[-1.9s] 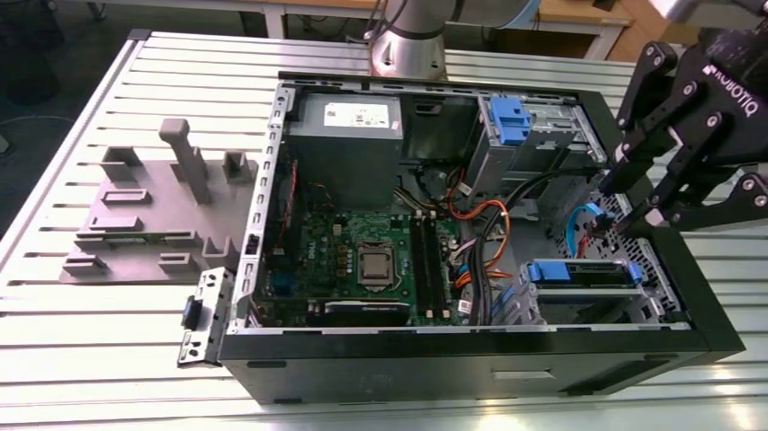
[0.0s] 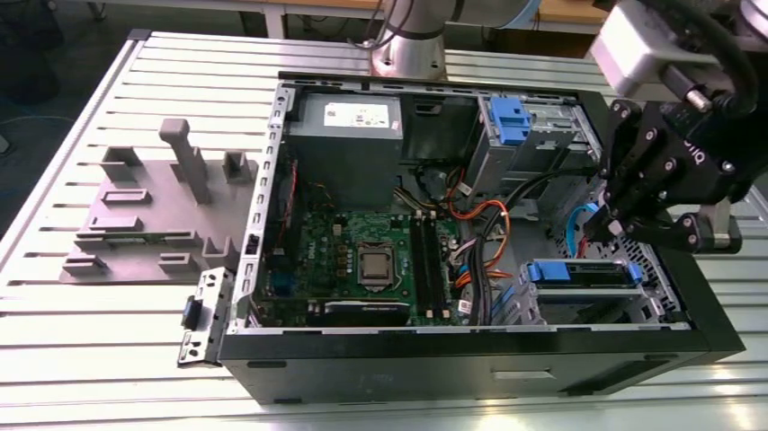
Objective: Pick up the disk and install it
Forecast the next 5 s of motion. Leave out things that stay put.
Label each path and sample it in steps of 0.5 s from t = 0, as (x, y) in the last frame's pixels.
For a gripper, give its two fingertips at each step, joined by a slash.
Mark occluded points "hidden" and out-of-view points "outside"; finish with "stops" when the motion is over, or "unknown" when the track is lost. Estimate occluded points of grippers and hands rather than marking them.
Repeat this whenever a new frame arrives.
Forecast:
gripper: (597, 234)/(597, 234) (591, 240)/(591, 240) (586, 245)/(586, 246) (585, 246)/(586, 247) (586, 247)/(586, 247) (587, 247)/(587, 247) (589, 247)/(589, 247) stops

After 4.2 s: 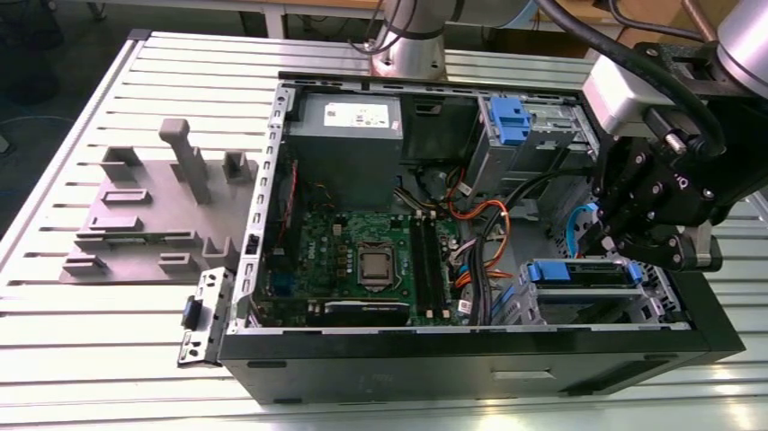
gripper: (592, 247)/(592, 247) (593, 246)/(593, 247) (593, 245)/(593, 246) (595, 244)/(595, 245) (598, 244)/(598, 245) (598, 244)/(598, 245) (600, 244)/(600, 244) (611, 243)/(611, 244) (621, 239)/(621, 239) (628, 234)/(628, 234) (631, 230)/(632, 231)

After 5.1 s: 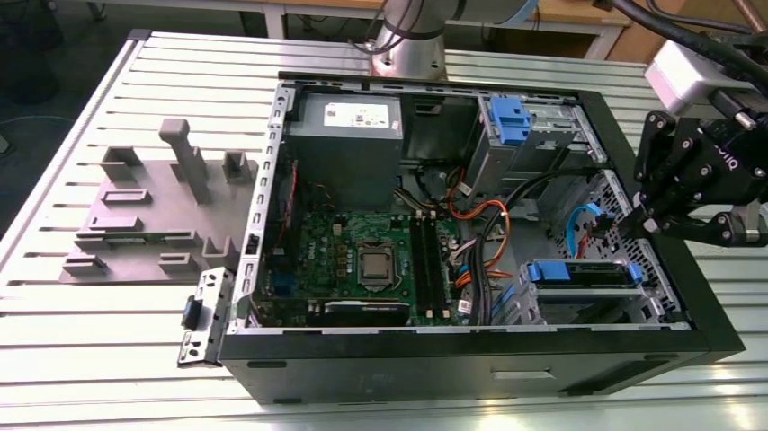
gripper: (632, 230)/(633, 230) (636, 228)/(636, 228) (635, 229)/(636, 229) (635, 224)/(635, 225) (632, 218)/(632, 218) stops

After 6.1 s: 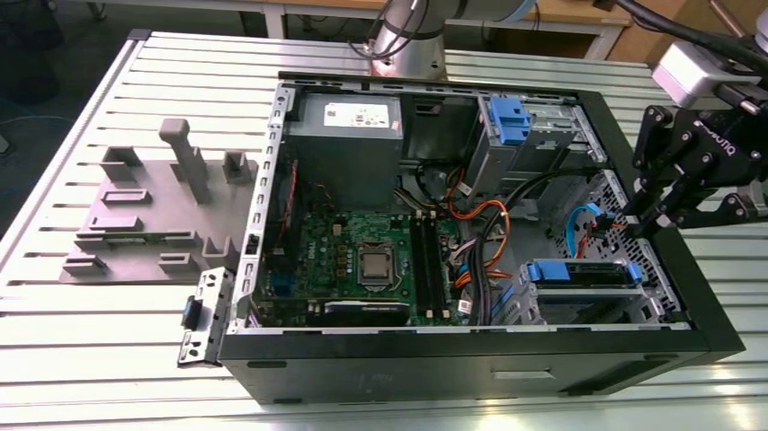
gripper: (633, 213)/(645, 230) (633, 214)/(645, 231) (633, 216)/(644, 233) (632, 218)/(643, 235) (635, 223)/(639, 229) (636, 222)/(640, 228) (630, 222)/(634, 228) (627, 227)/(631, 233) (628, 233)/(632, 239) stops

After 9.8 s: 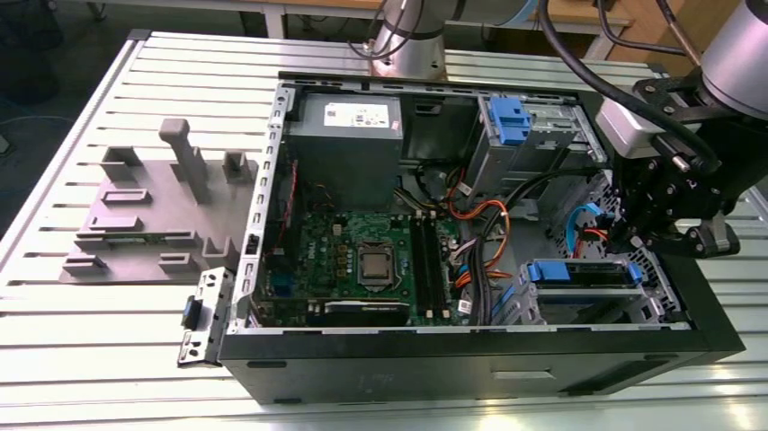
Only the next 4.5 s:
gripper: (619, 240)/(623, 247) (618, 242)/(621, 249) (616, 244)/(619, 250) (616, 246)/(619, 253) (615, 250)/(619, 256) (614, 251)/(617, 258) stops

